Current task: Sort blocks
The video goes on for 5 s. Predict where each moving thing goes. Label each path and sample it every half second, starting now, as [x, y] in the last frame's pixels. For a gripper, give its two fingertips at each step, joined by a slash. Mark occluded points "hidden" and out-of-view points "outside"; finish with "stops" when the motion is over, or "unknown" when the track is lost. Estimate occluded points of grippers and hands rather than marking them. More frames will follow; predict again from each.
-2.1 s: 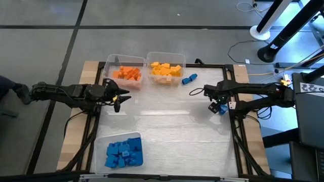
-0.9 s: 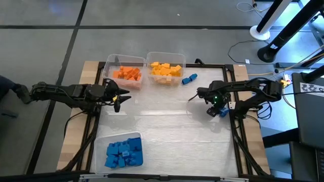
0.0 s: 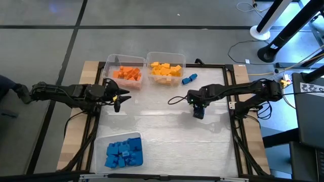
large blue block: [199, 112] [198, 113] [198, 113] [196, 115] [194, 117] [192, 119] [182, 116] [168, 115] [161, 116] stops
robot's left gripper: [130, 92]/[131, 97] [130, 92]/[131, 97] [130, 92]/[131, 97] [130, 92]/[131, 97] [130, 92]/[131, 96] [131, 90]/[132, 95] [131, 91]/[132, 95] [131, 91]/[132, 95] [136, 97]/[136, 101] [157, 110]/[157, 115] [163, 116]/[161, 121]
robot's right gripper: [195, 111]/[197, 104] [199, 112]/[200, 106] [198, 112]/[199, 105] [196, 113]/[197, 106] [196, 119]/[196, 112] [193, 121]/[193, 115] [183, 118]/[183, 115] [169, 114]/[169, 111] [169, 109]/[169, 108] stops

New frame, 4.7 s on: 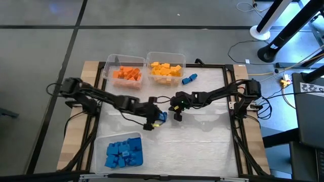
large blue block: [161, 116] [161, 116] [161, 116] [163, 116] [163, 116] [165, 119] [143, 133] [124, 144] [118, 148] [119, 149] [122, 148]
robot's left gripper: [161, 113]/[161, 118] [162, 117]/[160, 121] [161, 114]/[159, 119] [163, 111]/[161, 115] [163, 112]/[163, 113] [164, 115]/[164, 116] [157, 121]/[157, 121] [131, 139]/[130, 139] [124, 144]/[123, 146] [123, 144]/[122, 148] [129, 137]/[128, 141]
robot's right gripper: [169, 110]/[169, 109] [169, 109]/[169, 108] [169, 109]/[169, 109] [169, 113]/[169, 113] [169, 114]/[169, 114] [170, 110]/[170, 109] [175, 103]/[175, 102] [175, 103]/[175, 102] [175, 103]/[175, 103] [175, 103]/[175, 102] [187, 86]/[188, 86]

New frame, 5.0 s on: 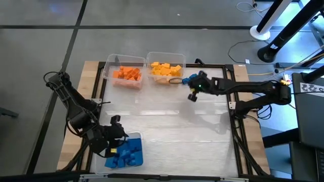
small blue block: [186, 81] [186, 81] [186, 81] [184, 85] [181, 90] [182, 89] hidden [175, 100] [171, 121] [169, 127] [169, 129]
small blue block: [193, 77] hidden hidden hidden [198, 102] [201, 109] [201, 109] [201, 109] hidden [201, 109] [201, 109]
robot's left gripper: [129, 137]/[128, 141] [132, 130]/[132, 134] [132, 129]/[132, 134] [132, 129]/[132, 134] [133, 129]/[132, 133] [135, 125]/[135, 130] [135, 125]/[135, 129] [136, 123]/[136, 128] [145, 115]/[145, 119] [161, 127]/[160, 130] [168, 126]/[168, 129]
robot's right gripper: [187, 86]/[188, 86] [195, 75]/[196, 75] [193, 73]/[193, 73] [188, 80]/[188, 79] [183, 100]/[183, 99] [182, 93]/[183, 93] [181, 87]/[181, 86] [176, 98]/[176, 98] [170, 118]/[170, 117] [167, 129]/[167, 128] [175, 120]/[175, 119]

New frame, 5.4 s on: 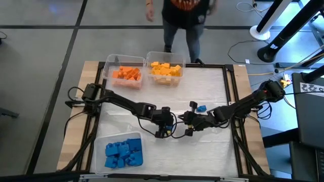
robot's left gripper: [172, 123]/[170, 130] [174, 122]/[172, 131] [173, 123]/[171, 131] [172, 123]/[170, 131] [171, 124]/[169, 130] [174, 123]/[172, 131] [169, 120]/[169, 128] [166, 120]/[168, 127] stops

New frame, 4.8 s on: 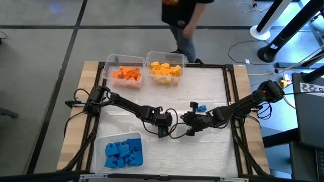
small blue block: hidden hidden [139, 137] [123, 154] stops
small blue block: [201, 109] hidden hidden hidden [201, 109] [201, 109] [201, 109] [196, 111] [183, 115] [171, 120] [153, 127]
robot's left gripper: [166, 121]/[167, 126] [164, 121]/[164, 125] [141, 137]/[139, 142] [129, 148]/[128, 155] [127, 148]/[126, 155] [128, 148]/[126, 154] [128, 147]/[126, 154] [129, 140]/[127, 147] [124, 125]/[123, 132] [120, 108]/[121, 115] [118, 104]/[118, 109]
robot's right gripper: [180, 117]/[180, 117] [183, 116]/[183, 115] [191, 109]/[191, 108] [191, 105]/[191, 101] [202, 103]/[202, 96] [204, 108]/[202, 102] [202, 111]/[201, 105] [204, 113]/[202, 110] [191, 118]/[190, 114] [165, 122]/[163, 117] [155, 125]/[154, 119]

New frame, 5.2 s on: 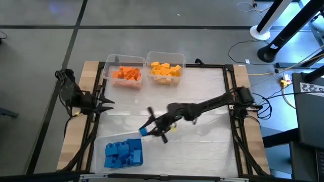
small blue block: [143, 131] [141, 138] [138, 144] [135, 150] stops
robot's left gripper: [115, 104]/[114, 108] [114, 103]/[114, 105] [114, 103]/[114, 104] [116, 102]/[116, 103] [118, 105]/[118, 106] [123, 100]/[123, 101] [127, 100]/[127, 101] stops
robot's right gripper: [143, 135]/[141, 130] [130, 148]/[127, 143] [131, 148]/[126, 140] [146, 134]/[141, 125] [162, 105]/[160, 96] [181, 95]/[181, 86] [197, 93]/[200, 86] [196, 106]/[198, 99] [197, 110]/[197, 102] [202, 111]/[202, 102] [206, 111]/[206, 102]

